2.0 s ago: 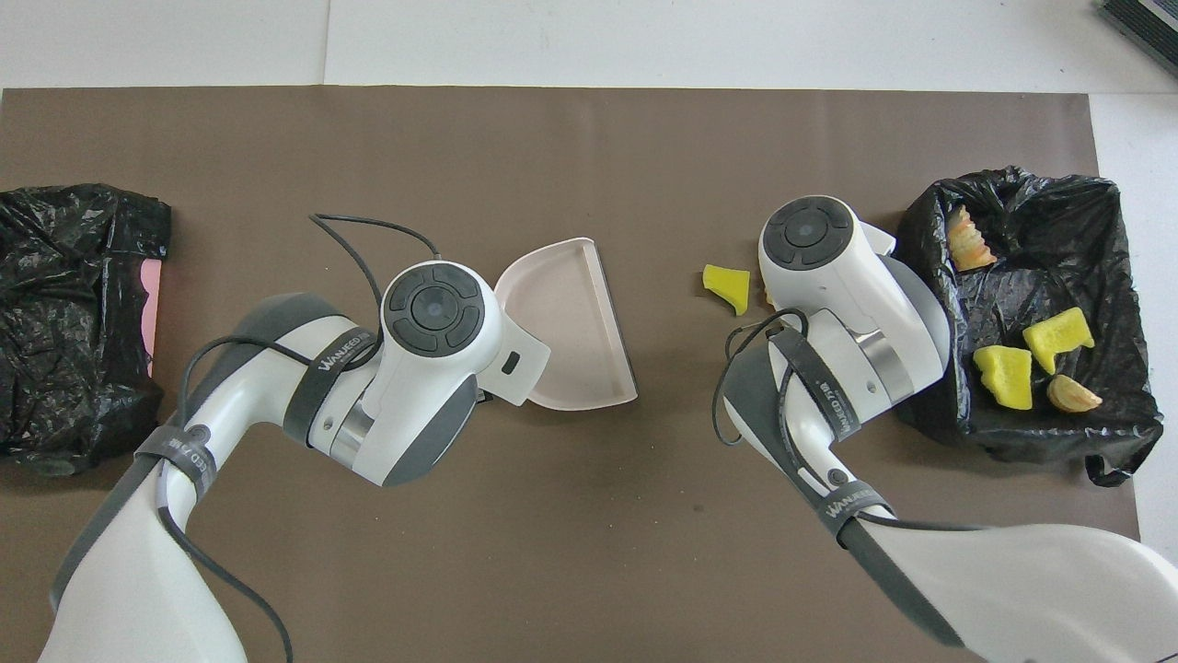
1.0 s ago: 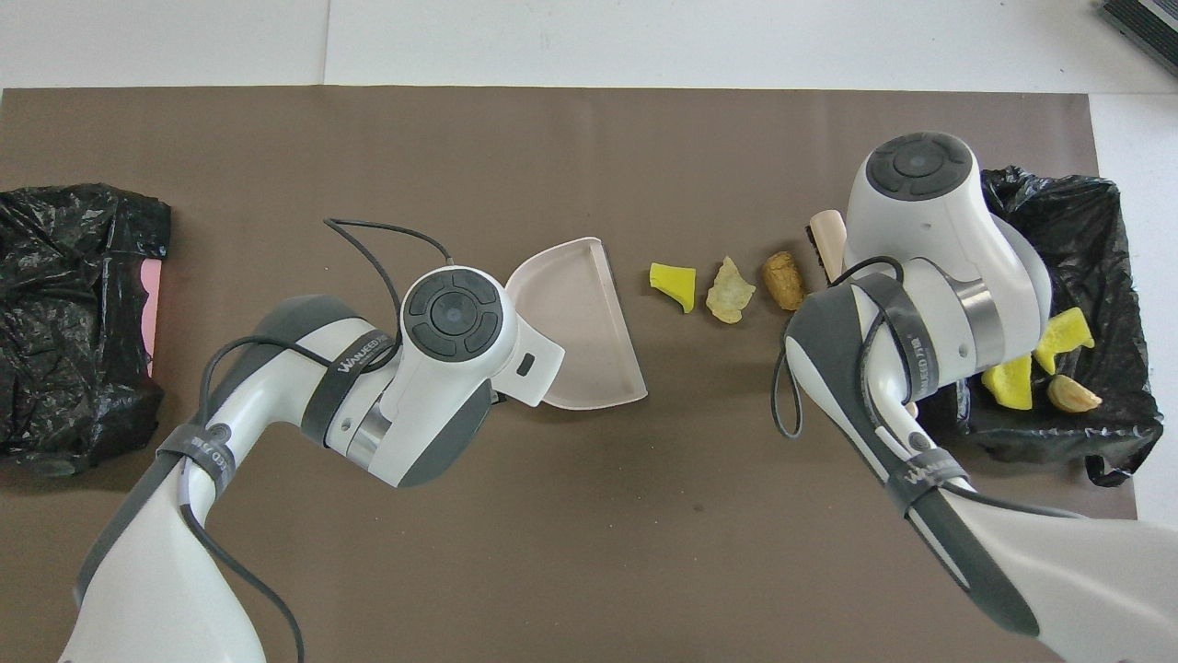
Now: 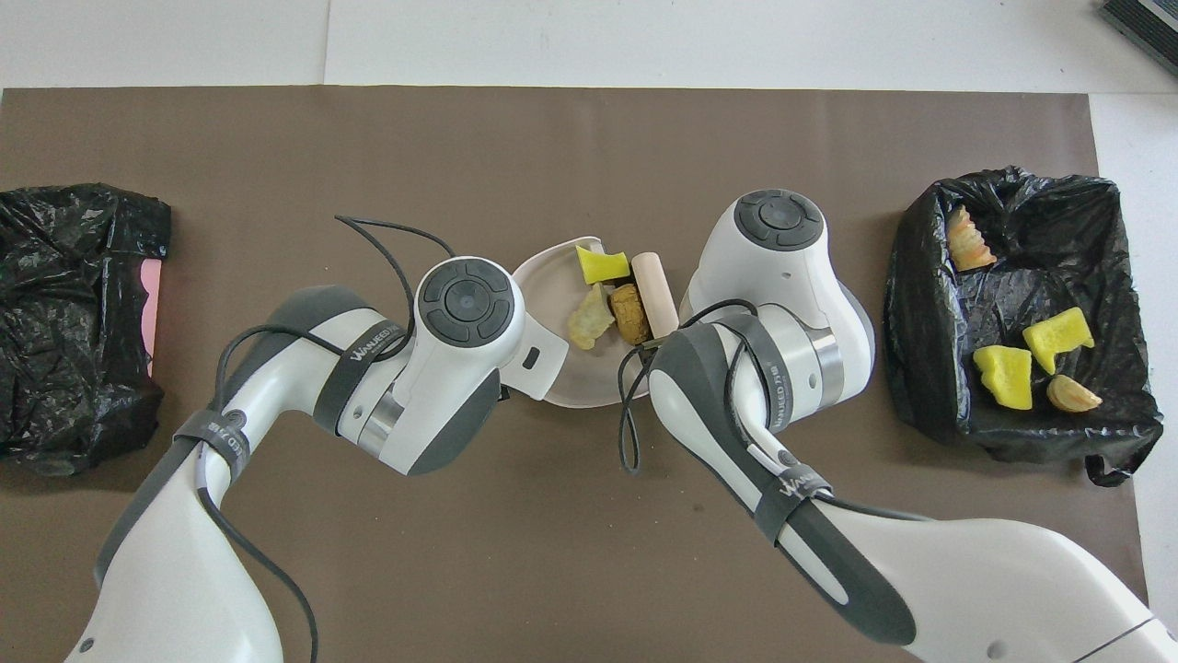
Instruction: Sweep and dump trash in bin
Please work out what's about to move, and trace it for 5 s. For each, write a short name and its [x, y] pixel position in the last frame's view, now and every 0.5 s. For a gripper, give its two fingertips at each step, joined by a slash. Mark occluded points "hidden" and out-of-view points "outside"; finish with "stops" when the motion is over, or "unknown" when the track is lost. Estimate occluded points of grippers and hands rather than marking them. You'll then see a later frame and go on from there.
pale pink dustpan: [561, 330] [561, 330] [531, 322] [436, 289] [283, 272] [124, 273] [22, 283] [0, 301] [0, 313] hidden hidden
beige hand brush: [675, 368] [642, 379] [699, 372] [734, 394] [663, 484] [628, 543] [620, 552] stops
yellow sponge scrap: [602, 265] [559, 286] [534, 279] [447, 242] [294, 225] [133, 227] hidden hidden hidden hidden [13, 291]
pale crumpled food scrap: [589, 317] [551, 325] [521, 318] [419, 290] [261, 279] [103, 287] hidden hidden hidden hidden [15, 354]
brown bread nugget: [630, 313] [584, 329] [550, 324] [464, 294] [313, 280] [156, 285] [30, 296] hidden hidden hidden [51, 378]
robot's left gripper: [487, 362]/[481, 340] [487, 362]/[480, 340] [461, 349]/[457, 326] [351, 305]/[347, 280] [180, 302]/[175, 275] [12, 317]/[5, 289] outside outside outside outside outside
robot's right gripper: [693, 377]/[676, 382] [644, 399]/[627, 403] [712, 397]/[691, 398] [757, 418]/[734, 418] [687, 517]/[664, 516] [629, 575]/[609, 576] [637, 575]/[618, 577] [628, 576]/[608, 577] [648, 547]/[579, 551] [717, 420]/[644, 412] [881, 349]/[795, 345]

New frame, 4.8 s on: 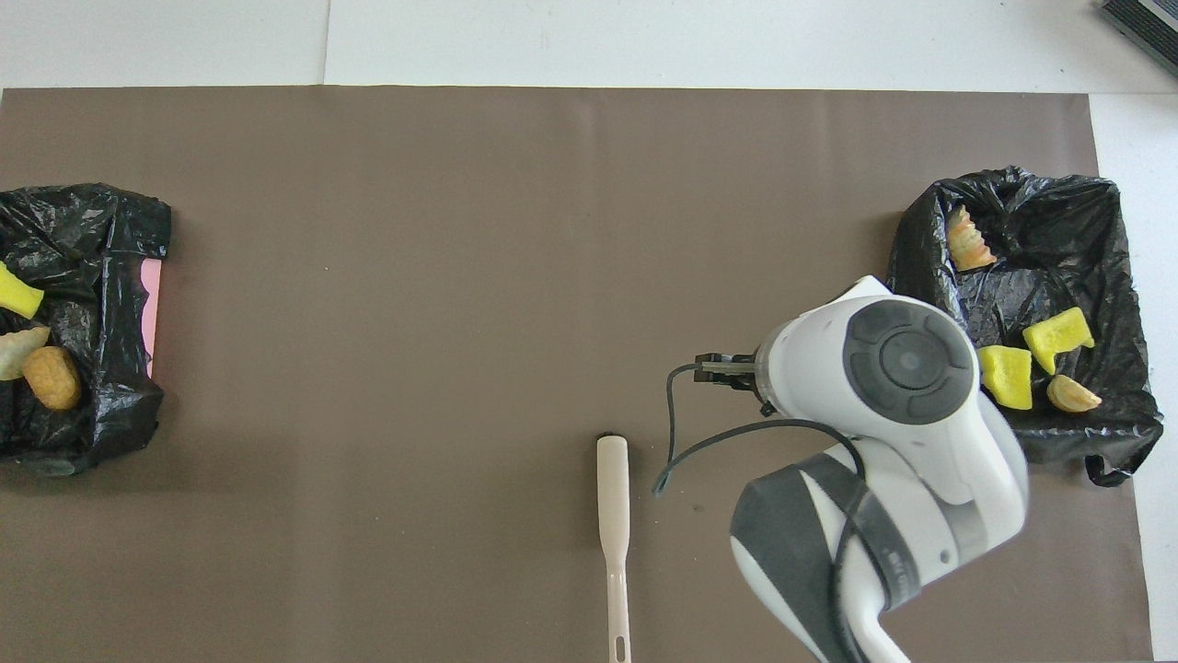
pale pink dustpan: hidden hidden [90, 278] [325, 254] [516, 266] [585, 265] [602, 267] stops
robot's left gripper: outside outside outside [269, 321]/[246, 304] [528, 344]/[503, 339] [594, 315]/[571, 314] [607, 320]/[584, 318] [623, 315]/[568, 312] [543, 296]/[464, 290] [300, 314]/[207, 292] [115, 335]/[5, 306]
robot's right gripper: [800, 376]/[721, 369] [980, 337]/[883, 328] [1088, 336]/[989, 317] outside/[1086, 329] outside/[1079, 333] stops

